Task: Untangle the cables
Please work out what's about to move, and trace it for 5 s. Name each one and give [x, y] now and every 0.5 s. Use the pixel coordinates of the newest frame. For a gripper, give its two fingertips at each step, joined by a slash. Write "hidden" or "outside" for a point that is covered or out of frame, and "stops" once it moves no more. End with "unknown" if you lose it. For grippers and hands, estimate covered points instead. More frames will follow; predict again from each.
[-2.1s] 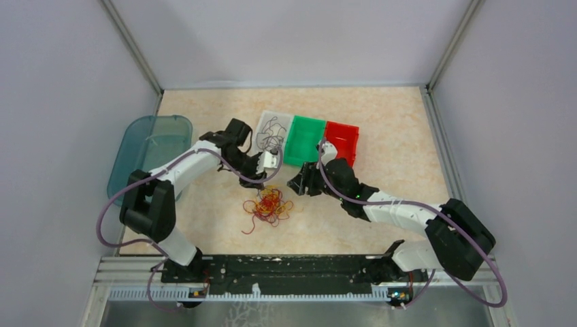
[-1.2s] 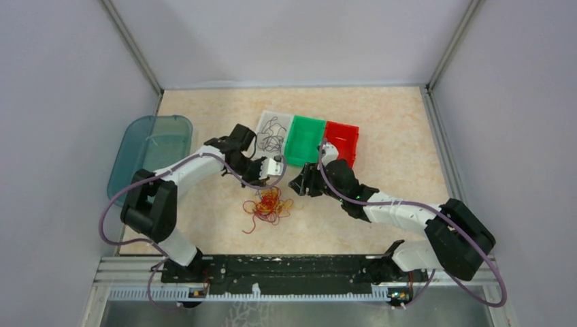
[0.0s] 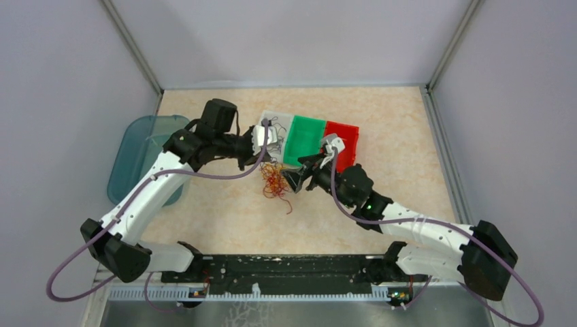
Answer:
dark purple cable: [273, 174] [277, 181] [272, 185] [276, 156] [264, 126] [256, 111] [273, 113] [278, 117] [263, 123] [268, 122] [274, 121]
yellow cable: [273, 175] [282, 193] [289, 194] [291, 191] stops
yellow cable: [275, 181] [285, 199] [289, 199] [290, 196] stops
red cable tangle: [275, 185] [282, 200] [293, 197] [295, 192] stops
robot's left gripper: [271, 160]/[271, 160] [279, 160]/[279, 160] [283, 166]/[283, 166] [277, 141]/[277, 141] [258, 98]/[258, 98] [228, 37]/[228, 37] [266, 77]/[266, 77] [259, 82]/[259, 82] [250, 83]/[250, 83] [259, 90]/[259, 90] [273, 89]/[273, 89]
robot's right gripper: [280, 170]/[297, 158] [279, 169]/[296, 157] [274, 162]/[291, 153] [285, 179]/[301, 173] [284, 181]/[300, 176] [285, 182]/[300, 178] [292, 176]/[311, 172] [298, 168]/[318, 165] [301, 170]/[321, 168] [303, 170]/[322, 169] [306, 168]/[325, 166]

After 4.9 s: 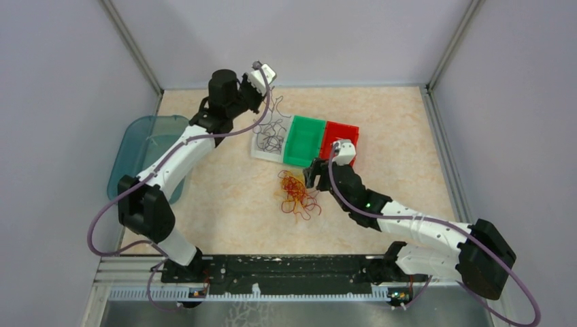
dark purple cable: [273, 120] [273, 130] [272, 134] hidden hidden [273, 134] stops
robot's left gripper: [269, 90]/[269, 90] [271, 99]/[271, 99] [264, 109]/[264, 109] [270, 129]/[270, 129] [272, 141]/[272, 141] [271, 120]/[283, 139] [274, 138]/[278, 161] [296, 175]/[291, 194] [297, 180]/[296, 183] [295, 181]/[293, 188] [296, 176]/[296, 176]
robot's right gripper: [305, 169]/[324, 168] [310, 165]/[329, 165] [310, 166]/[329, 166] [311, 166]/[330, 166] [315, 165]/[334, 166] [312, 167]/[330, 167] [309, 168]/[327, 168] [315, 172]/[333, 172] stops

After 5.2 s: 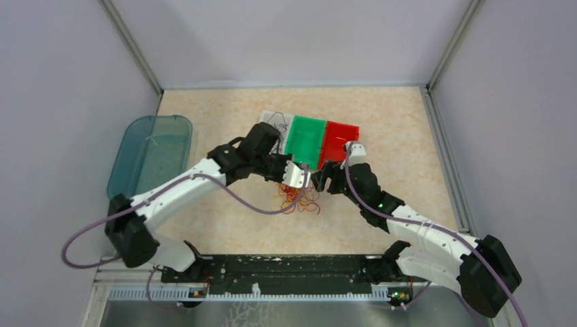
yellow cable: [294, 191] [289, 190] [290, 191] [294, 191] [300, 150] [293, 138] [292, 144] [291, 149] [293, 146] [295, 142] [297, 136]
yellow cable: [292, 197] [288, 196] [288, 202] [291, 209] [290, 211] [290, 217] [287, 223] stops
red cable tangle: [298, 196] [292, 196] [292, 202] [296, 209] [300, 204] [298, 202] [297, 206] [297, 207] [297, 209] [297, 212] [295, 216]
robot's left gripper: [294, 173]/[294, 173] [290, 178]/[290, 178] [291, 172]/[291, 172] [293, 160]/[293, 160] [294, 130]/[294, 130] [284, 103]/[284, 103] [288, 122]/[288, 122] [289, 130]/[289, 130] [289, 130]/[289, 130] [291, 127]/[291, 127] [295, 114]/[295, 114]
robot's right gripper: [311, 175]/[329, 174] [292, 174]/[307, 166] [280, 175]/[294, 165] [277, 180]/[291, 173] [289, 186]/[303, 182] [296, 184]/[312, 181] [302, 169]/[320, 159] [302, 165]/[317, 152] [285, 167]/[292, 154] [273, 165]/[277, 156] [273, 177]/[276, 173]

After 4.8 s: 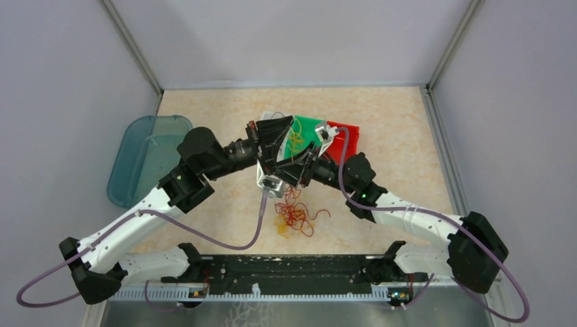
yellow cable: [296, 140] [299, 131] [298, 102] [305, 120] [304, 140] [300, 142] [306, 136] [305, 143] stops
robot's left gripper: [293, 119]/[293, 119] [295, 100]/[295, 100] [292, 64]/[292, 64] [299, 89]/[299, 89] [307, 116]/[307, 116] [301, 109]/[301, 109] [304, 86]/[304, 86] [308, 123]/[308, 123] [307, 126]/[307, 126] [300, 119]/[305, 137] [294, 127]/[298, 148]
robot's right gripper: [270, 169]/[273, 165] [279, 186]/[283, 183] [288, 202]/[295, 199] [295, 185]/[311, 178] [319, 170]/[340, 169] [331, 164]/[353, 167] [331, 164]/[352, 167] [333, 161]/[354, 164] [335, 161]/[355, 165] [335, 162]/[355, 166] [331, 165]/[352, 168]

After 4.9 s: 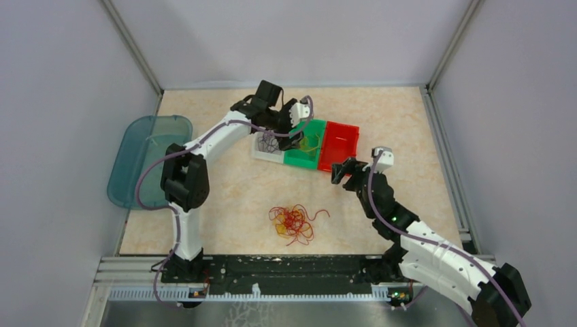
yellow cable: [285, 225] [285, 225] [285, 225] [285, 225] [285, 225] [286, 222] [287, 219] [288, 216] [288, 216] [289, 216] [288, 185]
red cable tangle: [296, 223] [296, 223] [296, 223] [295, 224] [295, 224] [296, 222] [296, 218] [297, 215] [302, 216] [306, 217] [309, 213]
robot's left gripper: [296, 125]/[300, 147] [280, 152]/[278, 176] [266, 188]/[263, 209] [266, 187]/[264, 208] [270, 186]/[268, 207] [279, 200]/[276, 218] [263, 181]/[264, 203] [262, 195]/[261, 215] [279, 208]/[278, 222] [285, 215]/[285, 215] [277, 197]/[277, 197]
robot's right gripper: [333, 163]/[354, 167] [320, 176]/[339, 177] [293, 197]/[307, 191] [293, 208]/[298, 205] [319, 194]/[319, 194] [307, 206]/[319, 202] [285, 216]/[300, 207] [304, 209]/[305, 209] [308, 210]/[309, 210] [310, 207]/[311, 207] [314, 202]/[317, 202]

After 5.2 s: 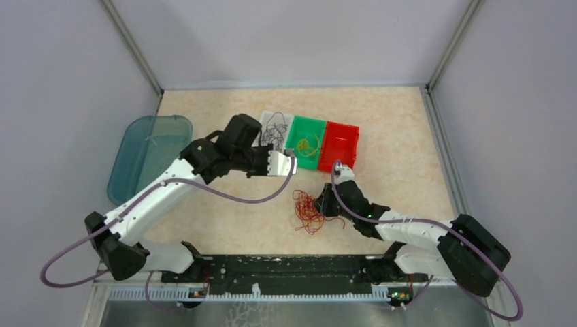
yellow cable: [288, 169] [284, 163] [285, 166] [285, 172] [290, 173] [314, 157] [302, 170] [291, 182] [285, 192] [290, 191] [292, 191]
robot's left gripper: [274, 166]/[274, 166] [274, 159]/[274, 159] [273, 174]/[273, 174] [274, 179]/[274, 179] [266, 191]/[265, 194] [263, 180]/[263, 195] [280, 161]/[283, 181] [284, 173]/[285, 187] [285, 180]/[285, 180] stops
robot's right gripper: [313, 203]/[316, 203] [303, 180]/[320, 176] [288, 175]/[298, 168] [292, 172]/[292, 172] [315, 153]/[315, 153] [318, 142]/[319, 142] [292, 164]/[292, 164] [285, 174]/[285, 174] [283, 176]/[283, 175] [292, 180]/[298, 169] [281, 184]/[285, 174]

